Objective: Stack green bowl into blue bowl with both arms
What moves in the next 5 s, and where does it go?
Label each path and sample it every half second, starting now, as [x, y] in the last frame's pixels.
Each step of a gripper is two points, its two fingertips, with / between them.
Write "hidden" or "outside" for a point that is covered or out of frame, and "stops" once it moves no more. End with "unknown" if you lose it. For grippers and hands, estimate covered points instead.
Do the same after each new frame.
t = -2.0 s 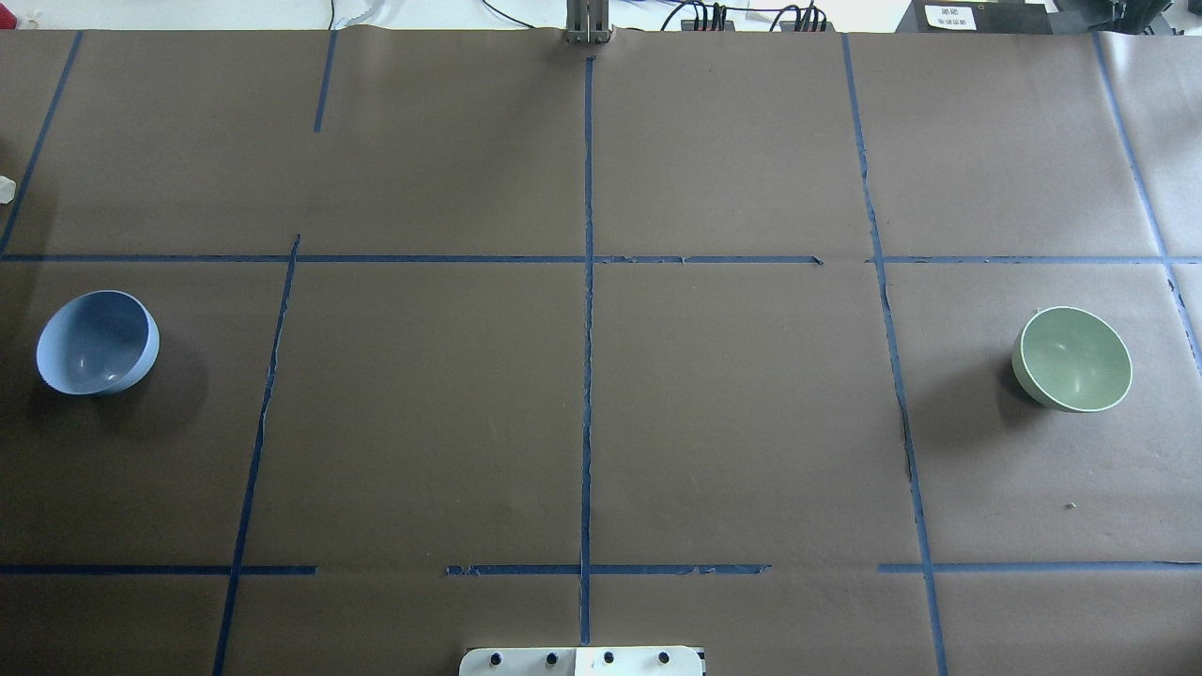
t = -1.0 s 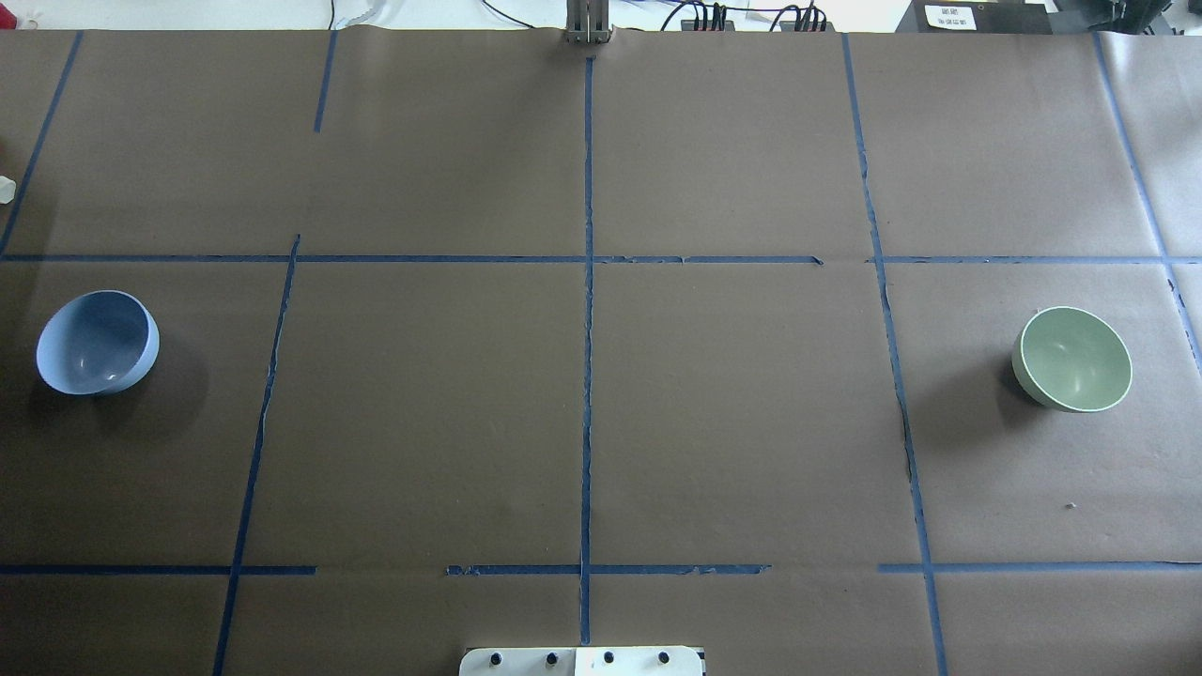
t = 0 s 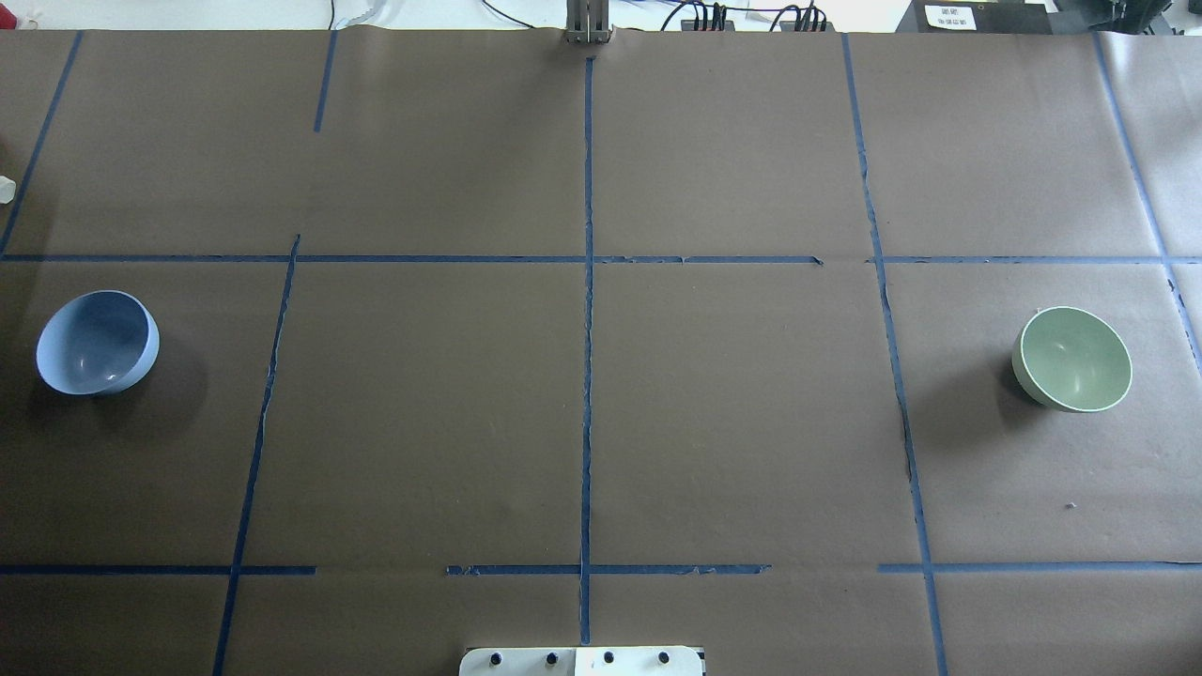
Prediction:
blue bowl: [98, 344] [98, 344] [98, 344] [98, 344] [99, 344] [100, 344] [109, 342] [163, 313] [255, 250] [450, 277] [537, 329]
robot's left gripper: outside outside outside outside/[54, 340] [23, 358]/[80, 351] [39, 366]/[84, 360] [73, 365]/[76, 364] [126, 334]/[129, 333] [282, 282]/[284, 280] [450, 326]/[453, 324] [523, 391]/[526, 389]

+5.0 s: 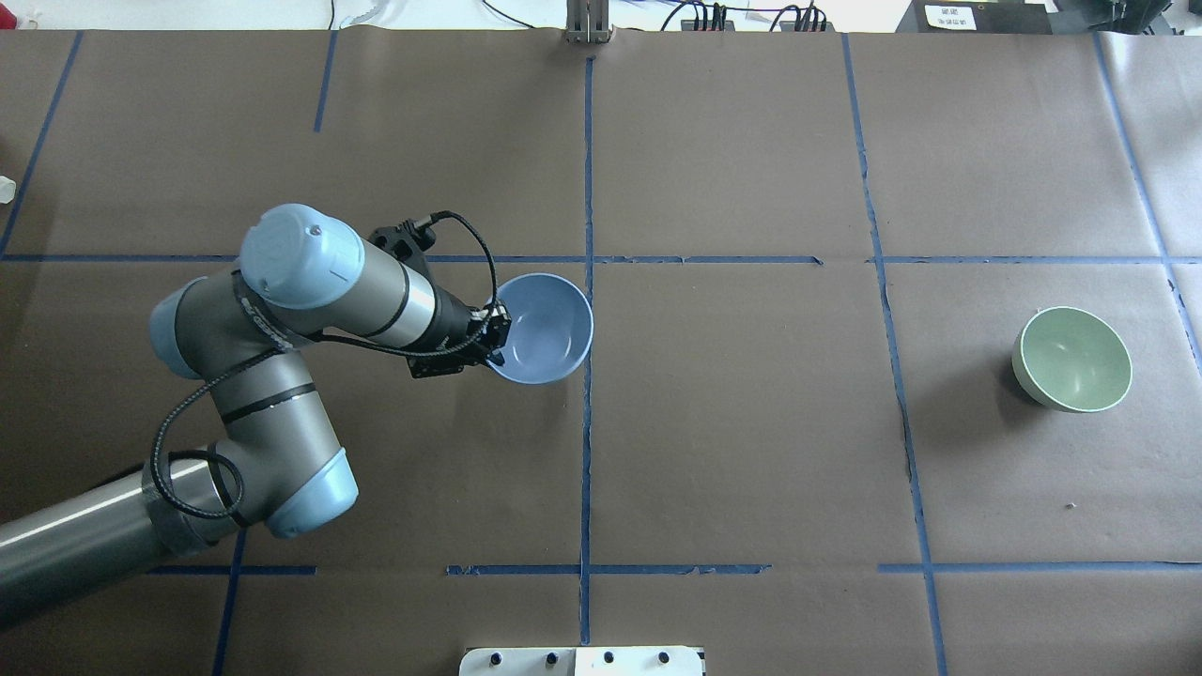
blue bowl: [537, 329] [562, 359] [580, 381] stops
green bowl: [1072, 359] [1072, 359] [1072, 359] [1072, 359] [1072, 359] [1072, 359] [1066, 355] [1053, 348] [1014, 317] [879, 275] [772, 285]
robot's left gripper: [523, 391]/[526, 389] [533, 405]/[540, 401] [479, 377]/[532, 347] [395, 325]/[457, 281] [318, 301]/[381, 258] [260, 303]/[324, 265] [256, 305]/[320, 266] [253, 314]/[318, 282] [170, 305]/[237, 293] [76, 283]/[151, 273] outside/[14, 264]
robot's right gripper: outside outside outside outside [1149, 312]/outside [1079, 348]/[1135, 356] [1072, 359]/[1112, 365] [1078, 355]/[1081, 356] [1023, 316]/[1025, 317] [913, 290]/[915, 290] [785, 291]/[788, 291]

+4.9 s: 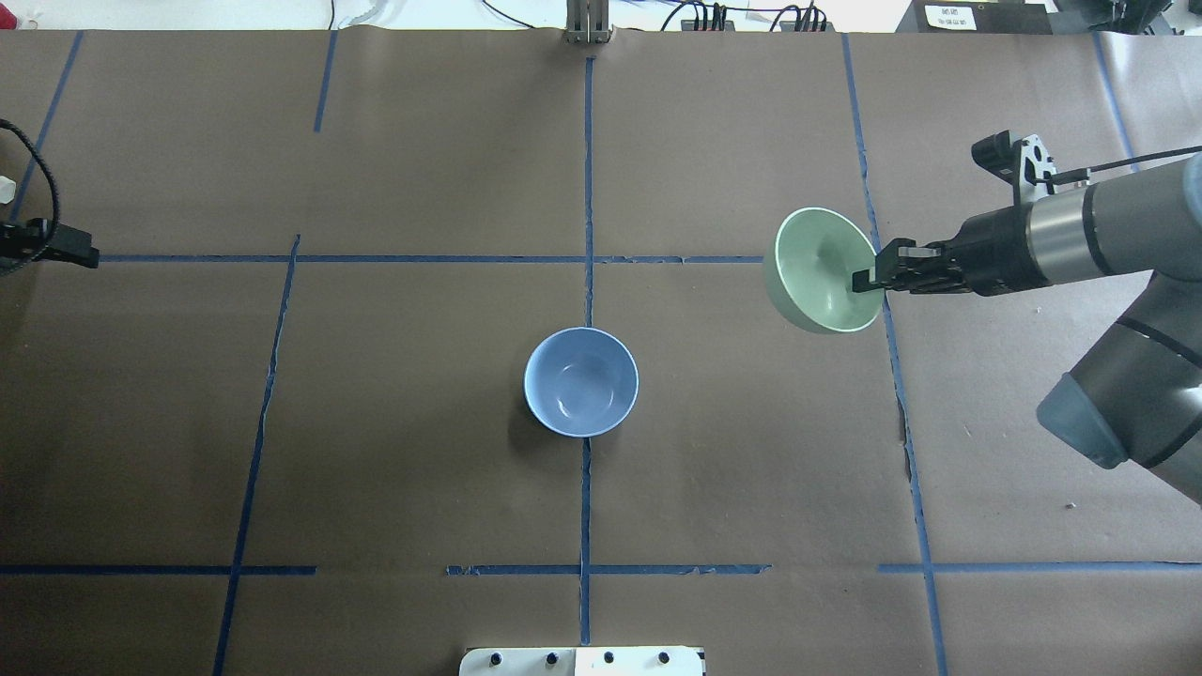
green bowl: [824, 270] [641, 323] [575, 364] [573, 371] [573, 362] [582, 377] stops
robot's left gripper: outside/[52, 263] outside outside outside outside outside outside outside outside outside outside
robot's right gripper: [826, 285]/[829, 286] [673, 331]/[676, 331] [619, 371]/[622, 372] [618, 374]/[621, 375] [620, 367]/[625, 368] [603, 355]/[643, 364] [611, 331]/[676, 346] [727, 267]/[797, 270] [957, 214]/[1026, 198] [1153, 251]/outside outside

